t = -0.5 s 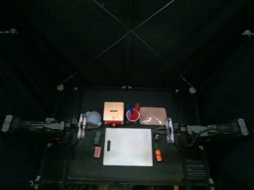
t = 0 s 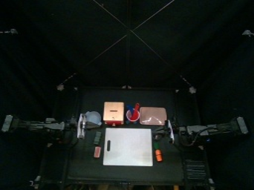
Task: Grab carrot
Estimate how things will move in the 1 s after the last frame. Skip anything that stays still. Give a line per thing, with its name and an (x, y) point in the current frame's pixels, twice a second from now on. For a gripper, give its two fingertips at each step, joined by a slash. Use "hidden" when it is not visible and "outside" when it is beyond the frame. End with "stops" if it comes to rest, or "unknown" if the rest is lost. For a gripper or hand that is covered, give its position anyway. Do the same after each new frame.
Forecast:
robot's right gripper: (154, 131)/(154, 131) (155, 146)/(155, 146) (159, 154)/(159, 154)

